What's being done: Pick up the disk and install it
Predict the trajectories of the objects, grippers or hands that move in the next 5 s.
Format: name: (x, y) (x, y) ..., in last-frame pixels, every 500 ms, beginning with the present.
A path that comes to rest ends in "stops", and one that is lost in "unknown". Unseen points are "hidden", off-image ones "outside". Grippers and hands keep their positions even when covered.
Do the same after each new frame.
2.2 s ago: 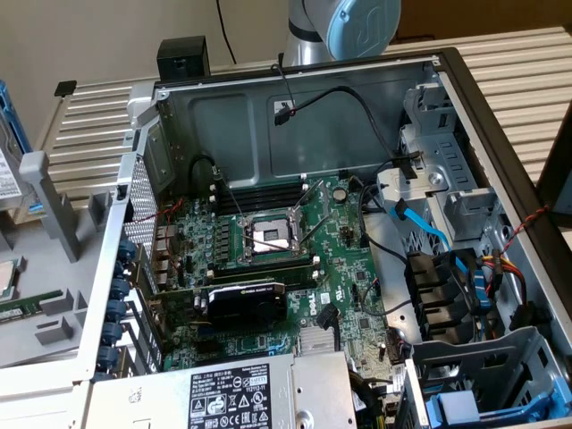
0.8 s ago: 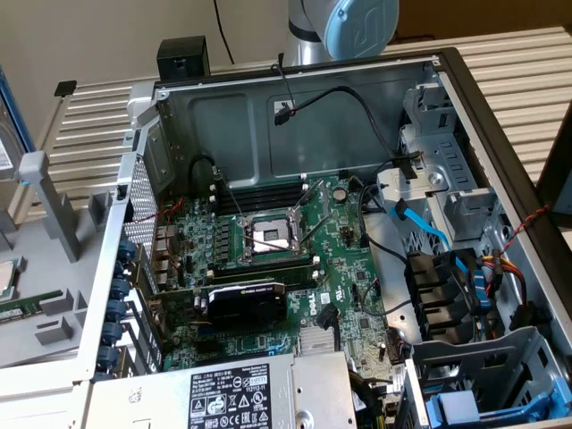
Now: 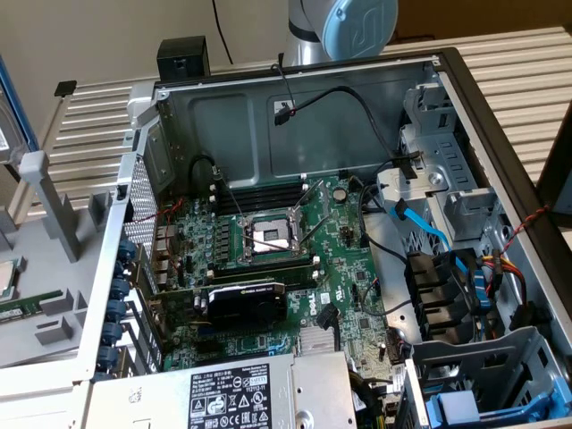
hard disk in blue caddy: (10, 120) (11, 111) (11, 102) (12, 89) (13, 75) (14, 59) (17, 48) (21, 40) (26, 35) (30, 30) (38, 26)

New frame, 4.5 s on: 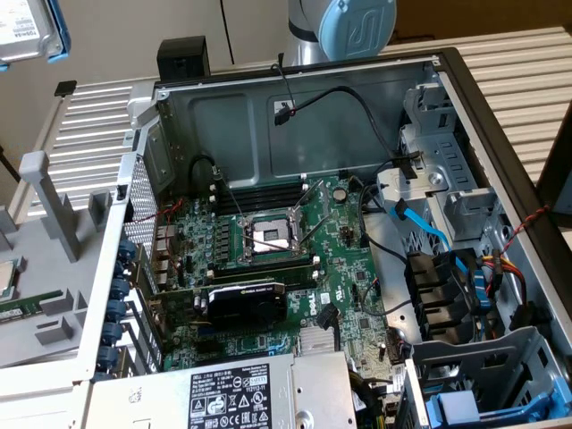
hard disk in blue caddy: (30, 30) (38, 26) (45, 22) (53, 18) (66, 15) (79, 12) (90, 10) (99, 8) (105, 7) stops

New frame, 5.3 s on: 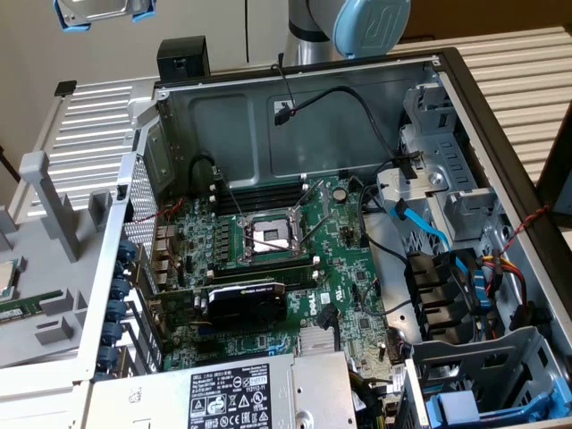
hard disk in blue caddy: (105, 12) (105, 13) (105, 15) (104, 18) (106, 20) (109, 22) (119, 23) (130, 23) (144, 23) (152, 24) (159, 26)

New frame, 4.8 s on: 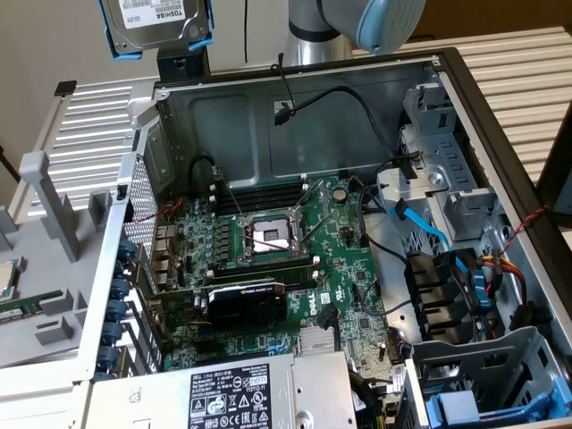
hard disk in blue caddy: (157, 25) (162, 27) (167, 27) (174, 28) (181, 29) (193, 30) (206, 30) (219, 30) (233, 30) (248, 30) (260, 31)

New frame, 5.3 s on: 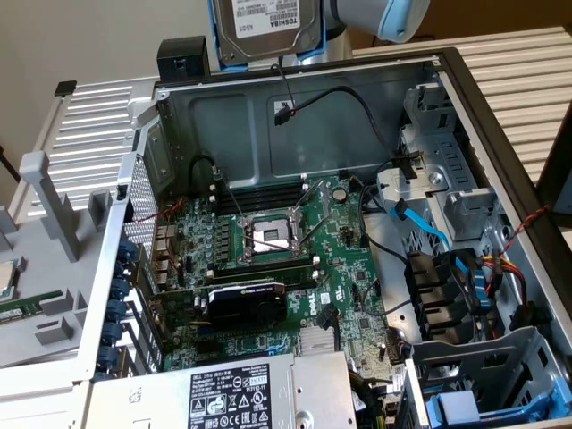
hard disk in blue caddy: (267, 31) (277, 33) (286, 34) (296, 36) (299, 36) (300, 37) (311, 36) (319, 36) (324, 37) (328, 38) (335, 38)

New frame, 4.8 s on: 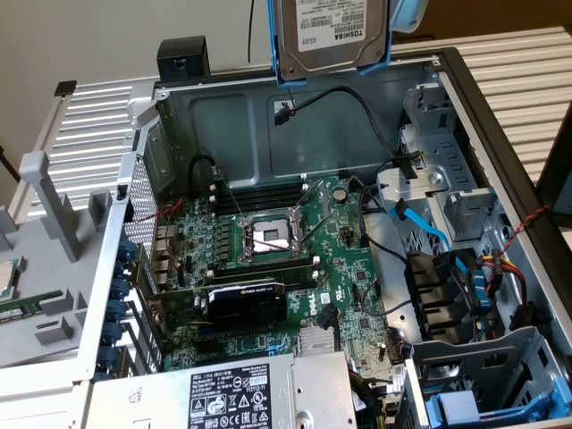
hard disk in blue caddy: (331, 38) (340, 38) (350, 38) (360, 38) (370, 37) (380, 37) (384, 37) (390, 40) (394, 43) (399, 46) (406, 49)
gray parts tray: (43, 279) (43, 279) (43, 279) (45, 276) (47, 273) stops

